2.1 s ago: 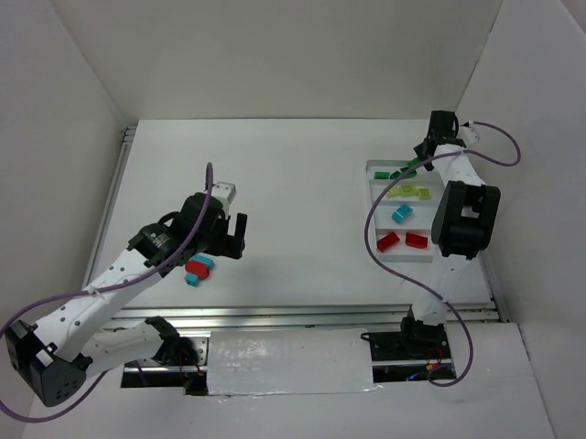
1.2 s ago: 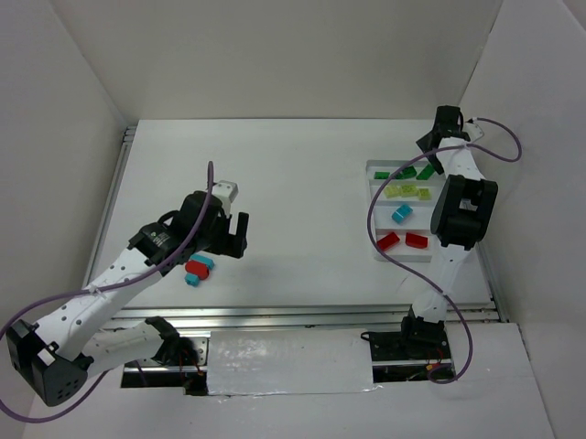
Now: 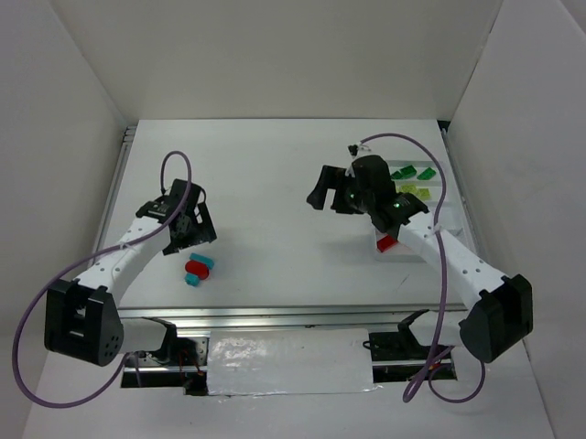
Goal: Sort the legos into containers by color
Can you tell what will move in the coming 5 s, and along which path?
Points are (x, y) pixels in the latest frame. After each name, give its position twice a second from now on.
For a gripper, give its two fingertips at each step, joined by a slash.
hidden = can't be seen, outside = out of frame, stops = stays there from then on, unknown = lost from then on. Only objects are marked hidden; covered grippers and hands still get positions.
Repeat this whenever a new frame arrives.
robot's left gripper: (178, 250)/(208, 240) (183, 271)/(211, 258) (179, 280)/(201, 257) (184, 278)/(203, 253) (186, 280)/(204, 256) (187, 277)/(206, 254) (188, 273)/(209, 250) (187, 274)/(209, 252) (194, 247)/(223, 237) (192, 246)/(223, 241) (191, 260)/(221, 254)
robot's right gripper: (309, 198)/(337, 202) (310, 205)/(335, 205) (305, 212)/(330, 211) (305, 215)/(329, 214) (303, 218)/(326, 216) (302, 220)/(325, 218) (300, 221)/(324, 219) (300, 222)/(323, 220) (298, 222)/(321, 220) (297, 225)/(319, 222) (298, 228)/(318, 223)

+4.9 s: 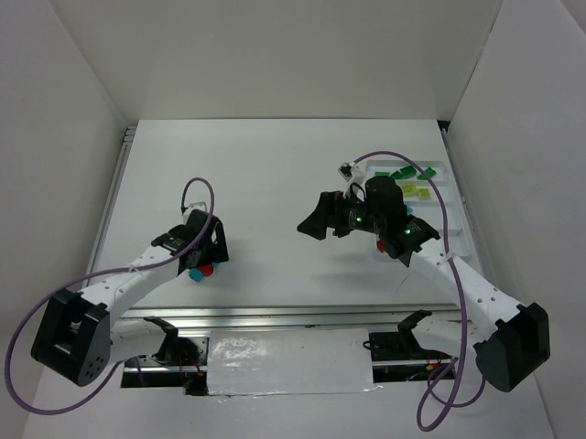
red oval lego: (202, 266) (211, 265) (234, 263) (253, 262) (253, 262) (253, 262) (254, 261) (266, 257) stops
small teal lego: (196, 274) (205, 274) (227, 272) (246, 270) (246, 270) (246, 270) (249, 270) (270, 269) stops
long teal lego brick: (209, 258) (218, 257) (240, 255) (259, 253) (259, 253) (259, 253) (260, 253) (263, 249) hidden hidden hidden
robot's left gripper: (191, 260)/(221, 254) (201, 253)/(230, 247) (218, 250)/(247, 243) (251, 234)/(280, 226) (203, 231)/(231, 217) (207, 255)/(234, 245) (234, 264)/(240, 262) (251, 274)/(264, 272) (246, 265)/(274, 259) (254, 269)/(282, 258) (259, 274)/(285, 264)
robot's right gripper: (298, 227)/(318, 222) (298, 229)/(318, 223) (298, 228)/(318, 223) (306, 226)/(328, 220) (285, 256)/(305, 252) (264, 257)/(291, 265) (275, 248)/(296, 263) (288, 241)/(307, 255) (291, 244)/(311, 256) (304, 241)/(324, 254) (312, 242)/(332, 254)

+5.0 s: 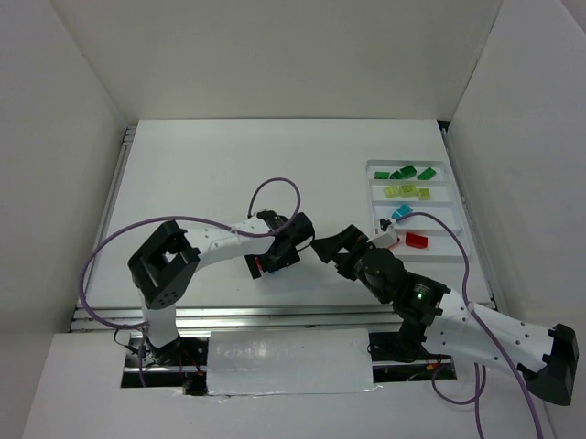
red oval lego: (266, 261) hidden hidden hidden (292, 252) (299, 273) (288, 282) hidden hidden (288, 281) (288, 281)
small teal lego: (273, 268) hidden hidden hidden hidden hidden (301, 260) (311, 274) (315, 276) (315, 265) (349, 230)
long teal lego brick: hidden hidden hidden hidden (298, 242) (305, 262) (296, 273) hidden hidden hidden hidden
robot's left gripper: (259, 275)/(284, 264) (260, 272)/(281, 263) (265, 270)/(276, 265) (260, 263)/(272, 263) (286, 258)/(295, 266) (301, 263)/(308, 273) (295, 254)/(304, 263) (310, 266)/(314, 280) (314, 267)/(318, 281) (303, 245)/(319, 266) (286, 235)/(311, 255)
robot's right gripper: (313, 242)/(332, 254) (312, 245)/(331, 256) (309, 245)/(329, 257) (340, 221)/(354, 236) (311, 236)/(329, 248) (302, 247)/(318, 254) (313, 246)/(332, 254) (299, 264)/(304, 267) (301, 269)/(303, 270) (301, 255)/(305, 258) (311, 225)/(316, 232)

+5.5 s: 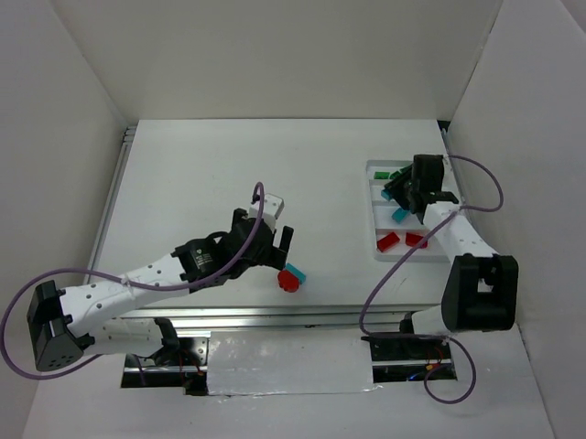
red oval lego: (288, 281) (288, 281) (288, 281) (288, 281) (289, 281) (291, 279) (291, 278) hidden (290, 264) (285, 252) (288, 246)
small teal lego: (387, 194) (429, 208) (424, 215) hidden (424, 215) stops
long teal lego brick: (296, 273) (296, 273) (296, 273) (296, 273) (296, 272) (298, 272) (299, 271) hidden hidden (293, 241) (292, 236)
robot's left gripper: (257, 235)/(287, 248) (251, 254)/(281, 265) (251, 262)/(280, 273) (213, 254)/(245, 248) (201, 248)/(233, 241) (214, 250)/(246, 248) (218, 249)/(250, 248) (217, 251)/(249, 249) (234, 249)/(260, 240) (277, 249)/(294, 240) (284, 251)/(292, 247)
robot's right gripper: (388, 186)/(395, 195) (431, 203)/(437, 214) (427, 198)/(439, 218) (328, 190)/(356, 201) (273, 288)/(295, 268) (277, 282)/(299, 261) (278, 281)/(300, 261) (286, 286)/(302, 272) (282, 269)/(298, 253) (280, 262)/(296, 247) (280, 257)/(297, 244)

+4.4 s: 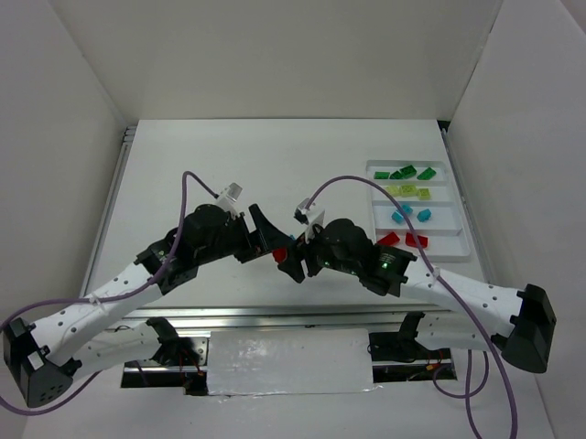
red oval lego: (284, 253) (287, 248) (291, 250) (294, 254) (293, 259) (284, 249) (256, 241) (239, 249) stops
long teal lego brick: (293, 241) (292, 237) (299, 242) (306, 250) (306, 255) (331, 231) (375, 207) (393, 206) (389, 210) stops
robot's left gripper: (273, 248)/(291, 239) (284, 251)/(291, 248) (277, 237)/(284, 237) (291, 255)/(291, 261) (291, 256)/(291, 262) (285, 243)/(286, 250) (245, 228)/(255, 233) (234, 247)/(243, 252) stops
robot's right gripper: (279, 265)/(295, 249) (280, 258)/(297, 244) (296, 240)/(315, 227) (311, 253)/(315, 237) (302, 261)/(302, 249) (324, 225)/(328, 222) (382, 201)/(391, 208) (392, 203)/(400, 210) (387, 203)/(395, 210) stops

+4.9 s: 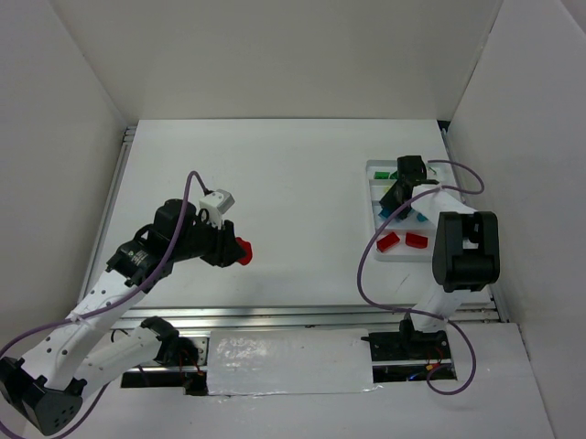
red oval lego: (242, 252) (242, 252) (261, 243) (274, 243) (276, 247) (332, 204) (424, 231) (441, 235) (444, 238) (446, 240) (448, 241)
robot's left gripper: (236, 247)/(246, 252) (236, 247)/(246, 252) (253, 241)/(260, 247) (273, 238)/(275, 244) (274, 242)/(275, 249) (232, 204)/(259, 204) (194, 235)/(226, 234) (196, 235)/(228, 238) (197, 237)/(229, 239) (160, 217)/(195, 208) (93, 211)/(134, 194)
robot's right gripper: (385, 207)/(393, 214) (379, 204)/(394, 216) (322, 192)/(343, 197) (281, 268)/(279, 253) (276, 255)/(276, 246) (309, 208)/(317, 208) (426, 225)/(432, 235) (440, 229)/(445, 239) (435, 221)/(448, 245) (376, 183)/(407, 197) (467, 234)/(501, 235)

